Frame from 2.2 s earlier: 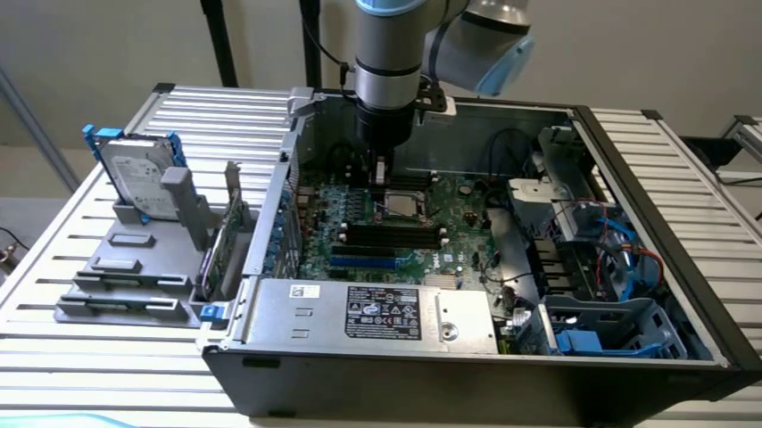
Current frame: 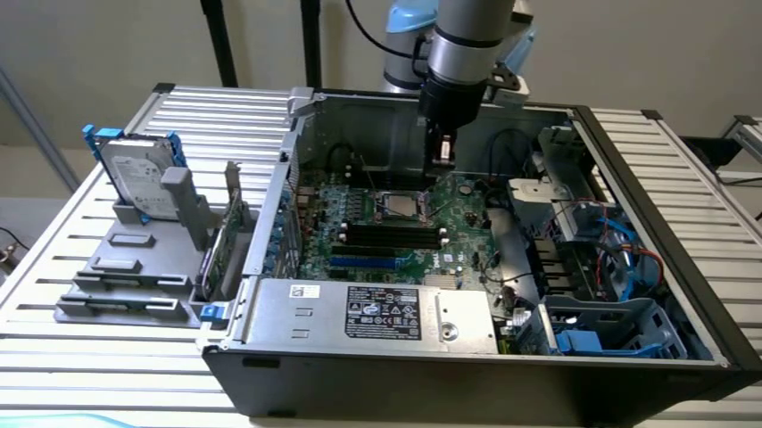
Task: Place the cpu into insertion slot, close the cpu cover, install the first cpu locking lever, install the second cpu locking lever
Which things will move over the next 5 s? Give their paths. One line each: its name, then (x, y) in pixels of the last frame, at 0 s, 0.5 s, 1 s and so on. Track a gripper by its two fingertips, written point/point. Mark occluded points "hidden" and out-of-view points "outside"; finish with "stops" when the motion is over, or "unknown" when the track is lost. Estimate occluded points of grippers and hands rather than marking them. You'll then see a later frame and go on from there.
metal cpu cover: (429, 196) (429, 196) (429, 196) (429, 196) (429, 196) (429, 196) (428, 196) (426, 195) (424, 194) (423, 194) (405, 201)
gripper: (427, 187)/(427, 186) (443, 182)/(443, 182) (458, 182)/(458, 182) (469, 184)/(468, 183) (468, 188)/(468, 188) (466, 192)/(466, 192) (463, 193)/(463, 193) (455, 192)/(455, 192) (446, 192)/(446, 192) (436, 192)/(436, 191) (427, 192)/(426, 191)

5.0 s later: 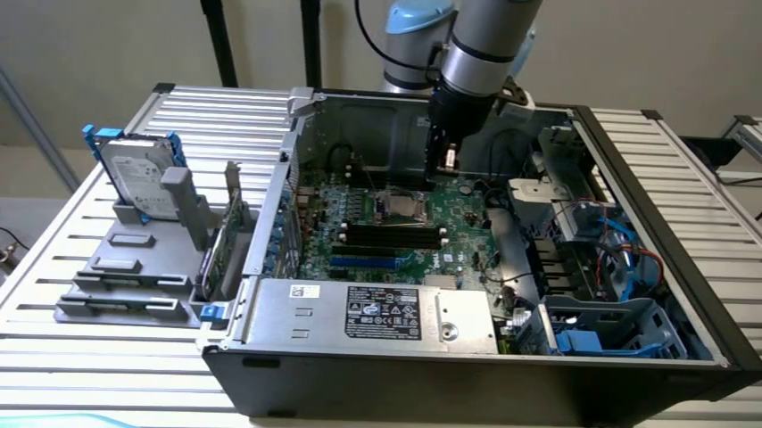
gripper: (427, 192)/(426, 191) (418, 191)/(418, 191) (410, 192)/(410, 191) (400, 192)/(400, 192) (391, 193)/(391, 193) (385, 196)/(385, 196) (382, 200)/(382, 199) (378, 203)/(378, 202) (377, 205)/(377, 205) stops

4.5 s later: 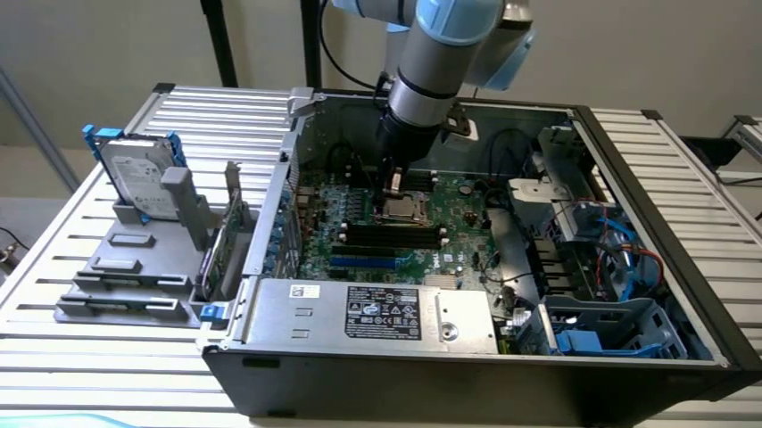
gripper: (377, 207)/(377, 207) (377, 209)/(377, 209) (377, 209)/(377, 209) (377, 205)/(377, 204) (372, 202)/(372, 201) (359, 200)/(359, 200) (345, 197)/(345, 197) stops

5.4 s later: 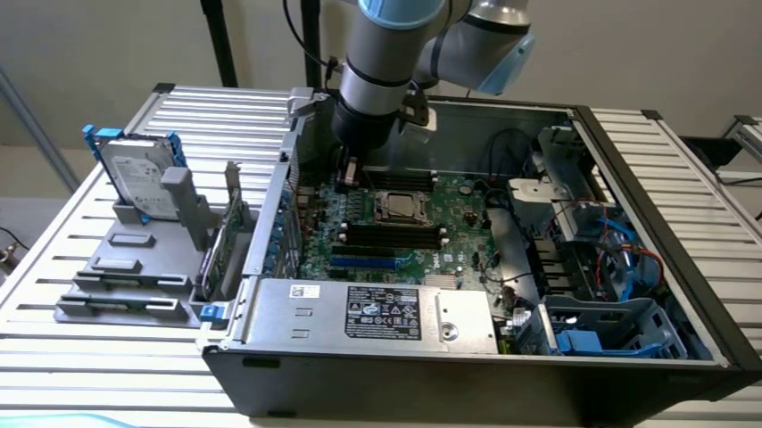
gripper: (340, 195)/(341, 194) (340, 192)/(340, 192) (340, 189)/(340, 189) (339, 186)/(339, 185) (339, 182)/(339, 182) (340, 180)/(340, 180) (342, 178)/(342, 178) (343, 176)/(343, 176) (344, 174)/(345, 174) (346, 171)/(346, 171) (347, 168)/(348, 168)

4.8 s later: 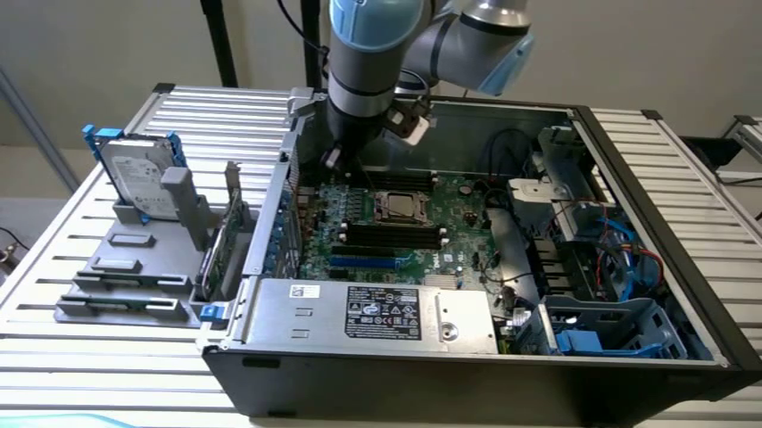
cpu locking lever: (368, 175) (368, 175) (369, 175) (372, 174) (377, 174) (381, 175) (386, 176) (390, 177) stops
gripper: (347, 169)/(347, 169) (348, 166)/(349, 166) (350, 165)/(350, 164) (356, 164)/(357, 164) (368, 164)/(368, 163) (379, 164)/(380, 164) (382, 165)/(382, 164) (382, 169)/(382, 168) (382, 174)/(382, 174) (381, 179)/(381, 179) (377, 183)/(378, 183)

